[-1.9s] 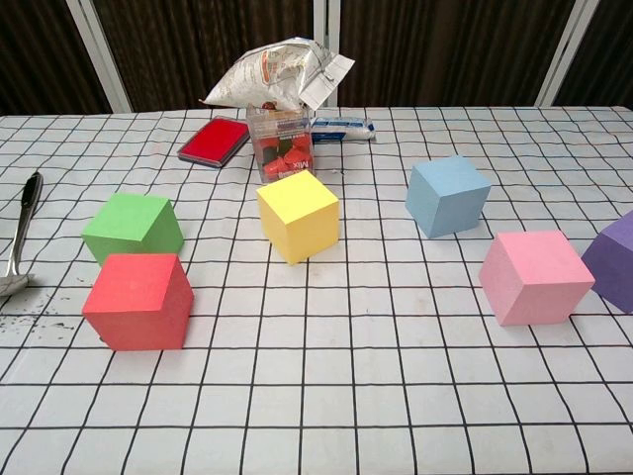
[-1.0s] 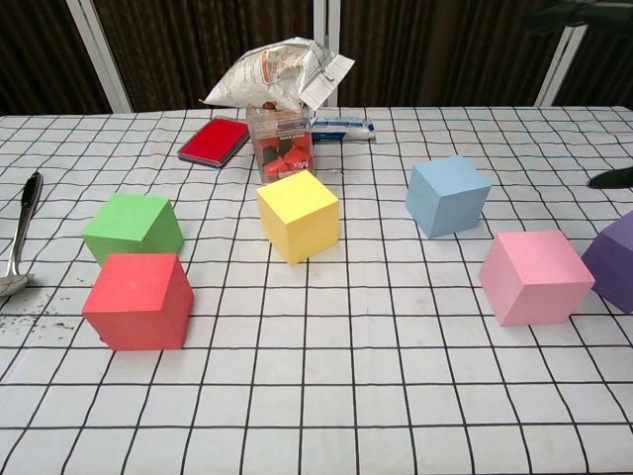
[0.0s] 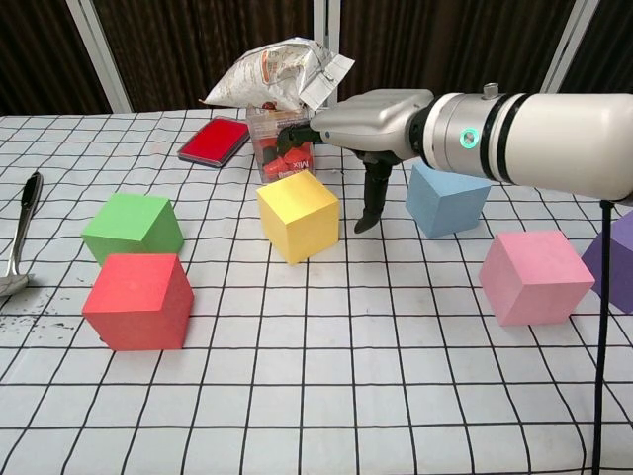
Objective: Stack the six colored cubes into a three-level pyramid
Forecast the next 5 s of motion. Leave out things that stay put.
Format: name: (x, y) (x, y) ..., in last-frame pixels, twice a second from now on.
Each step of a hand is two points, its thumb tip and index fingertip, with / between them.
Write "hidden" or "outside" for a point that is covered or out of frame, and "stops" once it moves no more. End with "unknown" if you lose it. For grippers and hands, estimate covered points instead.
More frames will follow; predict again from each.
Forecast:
yellow cube: (298, 216) (301, 206) (331, 212) (333, 223) (316, 230) (311, 232) stops
left robot hand: outside outside outside outside outside outside outside outside outside (42, 220)/(73, 124) (98, 235)/(129, 159)
right robot hand: (357, 230)/(281, 150) (320, 218)/(290, 163) (338, 221)/(327, 170) (335, 231)/(333, 181) (317, 238)/(318, 188) (310, 241)/(312, 191) (311, 240)/(312, 190) (322, 233)/(317, 181) (398, 176)/(392, 118) (573, 54)/(593, 0) outside

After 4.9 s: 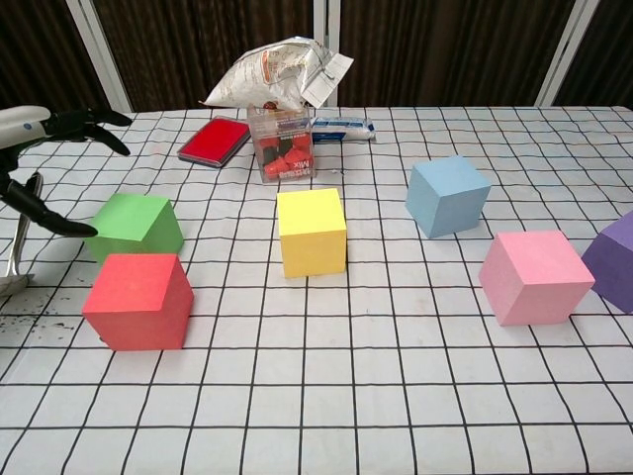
green cube: (135, 234) (136, 234) (144, 215) (168, 213) (198, 228) (222, 236) (231, 237) (244, 236) (249, 236) (253, 236) (256, 237)
left robot hand: (95, 233)/(128, 153) (112, 243)/(137, 183) (130, 225)/(142, 174) (159, 223)/(161, 171) (192, 238)/(190, 187) (218, 246)/(213, 194) (228, 248)/(223, 197) (242, 247)/(236, 195) (249, 246)/(242, 195) (254, 246)/(246, 195) (256, 246)/(249, 196)

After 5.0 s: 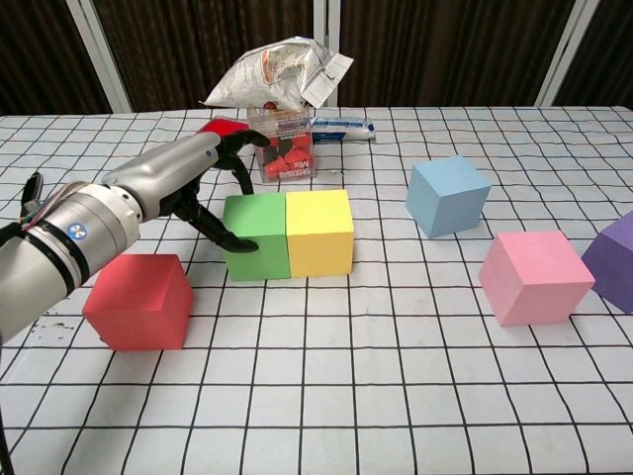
left robot hand: (256, 246)/(249, 196) (258, 247)/(250, 197) (257, 248)/(257, 191) (250, 251)/(255, 189) (246, 256)/(248, 193) (248, 259)/(250, 195) (241, 251)/(247, 179) (166, 198)/(170, 91) (54, 147)/(44, 27) outside outside
right robot hand: outside outside outside outside outside outside outside outside outside (484, 194)/(454, 135) (451, 193)/(437, 151)

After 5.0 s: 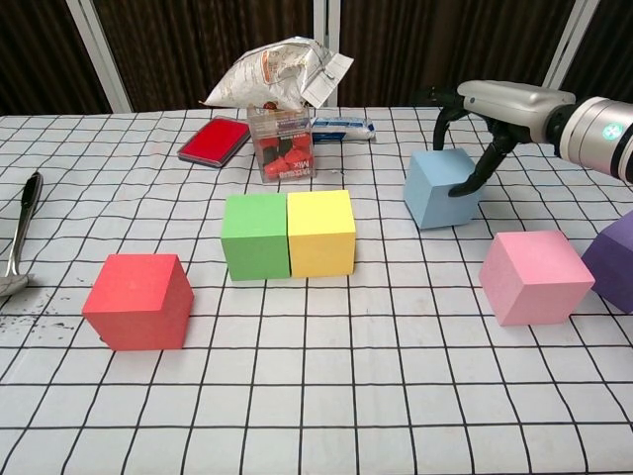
light blue cube: (442, 188) (433, 202) (416, 217) (403, 228) (397, 233) (393, 234) (390, 232) (384, 231) (382, 231) stops
right robot hand: (451, 193)/(437, 151) (437, 209)/(426, 161) (416, 226)/(409, 175) (400, 237)/(397, 187) (394, 241)/(393, 191) (389, 242)/(389, 192) (385, 240)/(386, 191) (379, 239)/(380, 190) (377, 240)/(378, 191) (374, 239)/(375, 190) (371, 237)/(372, 189)

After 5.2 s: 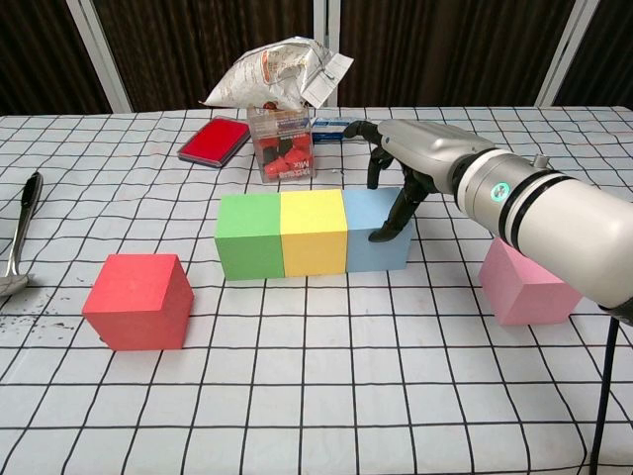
pink cube: (535, 278) (535, 278) (535, 278) (535, 278) (535, 278) (535, 278) (536, 280) (518, 218) (451, 146) (375, 157) (353, 168)
right robot hand: (371, 237)/(372, 189) (372, 240)/(373, 191) (376, 242)/(364, 176) (403, 214)/(387, 128) (541, 189)/(514, 97) (602, 298)/(559, 207) (557, 301)/(536, 235) (539, 236)/(526, 166) (473, 158)/(458, 89) (390, 162)/(376, 106) (362, 173)/(354, 118)

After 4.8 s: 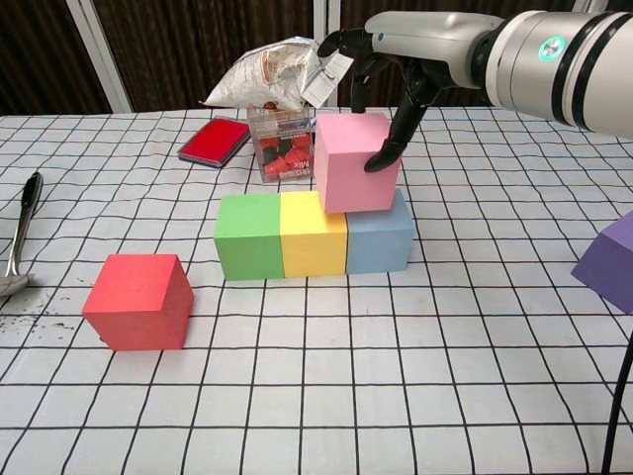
pink cube: (357, 162) (348, 175) (343, 180) stops
left robot hand: outside outside outside outside outside outside outside outside outside (71, 317)/(113, 214) (127, 321)/(141, 254)
right robot hand: (367, 167)/(358, 113) (355, 182)/(349, 126) (347, 187)/(344, 131) (345, 190)/(342, 133) (344, 192)/(341, 135) (345, 193)/(344, 137) (348, 191)/(339, 133) (346, 181)/(332, 113) (440, 76)/(435, 0) outside outside

